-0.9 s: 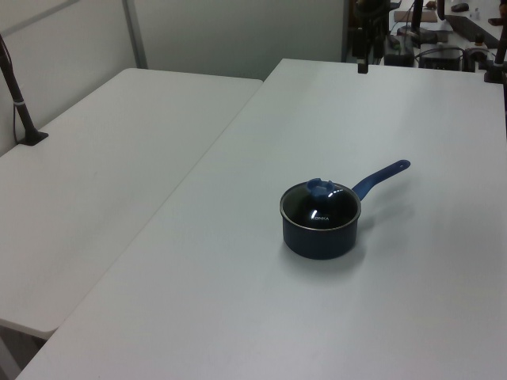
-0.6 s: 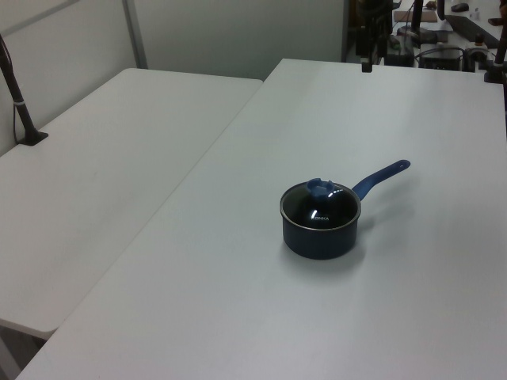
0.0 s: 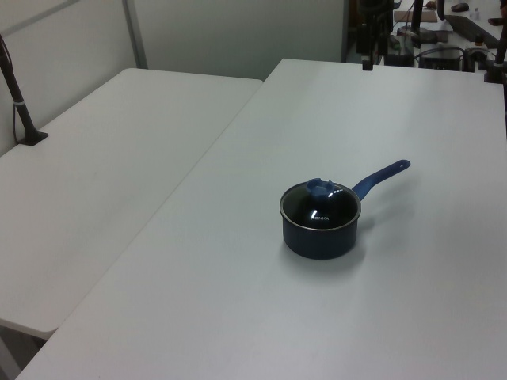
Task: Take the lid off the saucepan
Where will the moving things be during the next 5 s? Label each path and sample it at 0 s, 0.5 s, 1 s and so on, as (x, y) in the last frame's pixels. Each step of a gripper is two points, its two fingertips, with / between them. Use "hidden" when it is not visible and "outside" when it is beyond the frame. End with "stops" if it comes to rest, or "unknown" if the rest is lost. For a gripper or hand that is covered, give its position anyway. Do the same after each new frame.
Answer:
glass lid with blue knob: (320, 205) (320, 205) (320, 205) (320, 205) (320, 205) (320, 205) (321, 203) (326, 192) (336, 163) (351, 115) (350, 104)
gripper: (382, 56)/(368, 70) (372, 64)/(359, 78) (350, 106)/(337, 123) (331, 158)/(315, 179) (323, 185)/(311, 206) (321, 184)/(309, 204) (323, 186)/(314, 201) (327, 176)/(318, 191) (337, 145)/(328, 159) (352, 97)/(343, 109) (354, 88)/(344, 97)

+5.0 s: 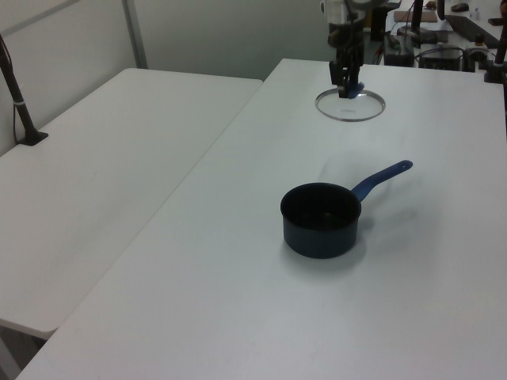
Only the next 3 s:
glass lid with blue knob: (350, 104) (343, 131) (340, 150) (339, 158) stops
gripper: (354, 88)/(344, 98) (347, 115)/(338, 126) (342, 136)/(333, 148) (341, 143)/(333, 155) (344, 145)/(335, 157) (344, 134)/(330, 151) (359, 81)/(345, 96)

